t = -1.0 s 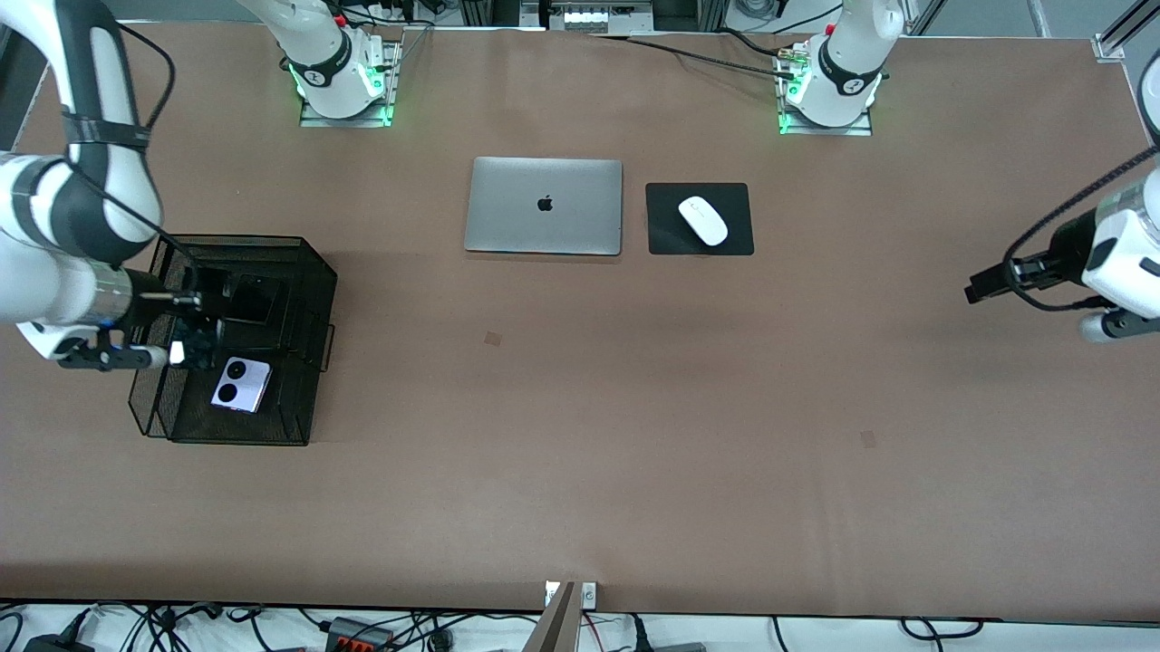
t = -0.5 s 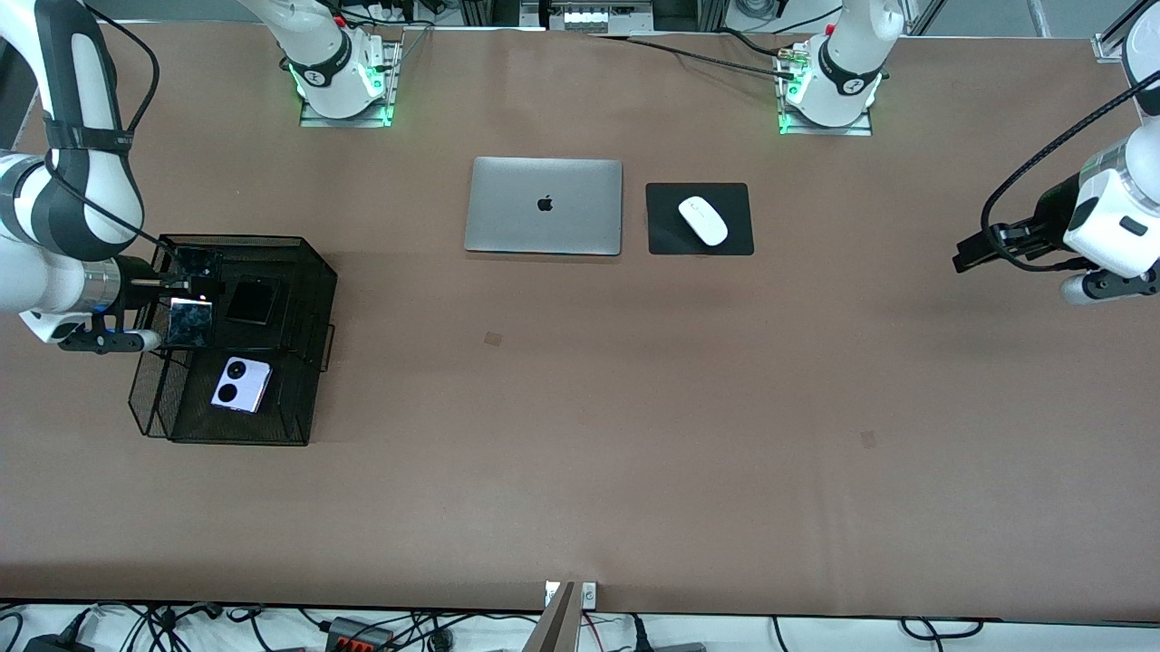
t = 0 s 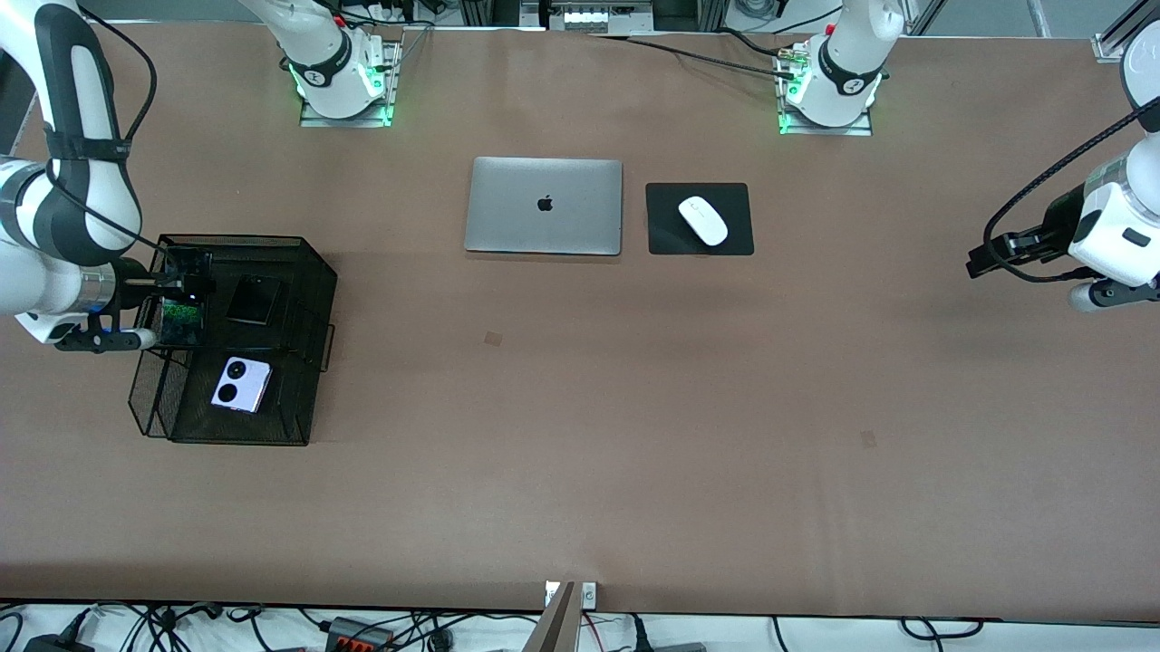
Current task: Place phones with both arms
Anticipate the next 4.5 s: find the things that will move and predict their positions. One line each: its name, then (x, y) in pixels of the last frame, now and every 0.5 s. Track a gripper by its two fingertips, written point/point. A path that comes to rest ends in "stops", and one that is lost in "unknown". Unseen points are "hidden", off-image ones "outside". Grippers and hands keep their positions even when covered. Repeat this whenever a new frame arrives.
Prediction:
robot's right gripper: (171, 288)/(211, 288) (175, 296)/(218, 296) (120, 298)/(177, 301) (73, 310)/(141, 311) (71, 311)/(140, 312) (74, 301)/(143, 304) (75, 287)/(143, 289) (83, 280)/(151, 282) (90, 256)/(156, 258) (88, 255)/(155, 257)

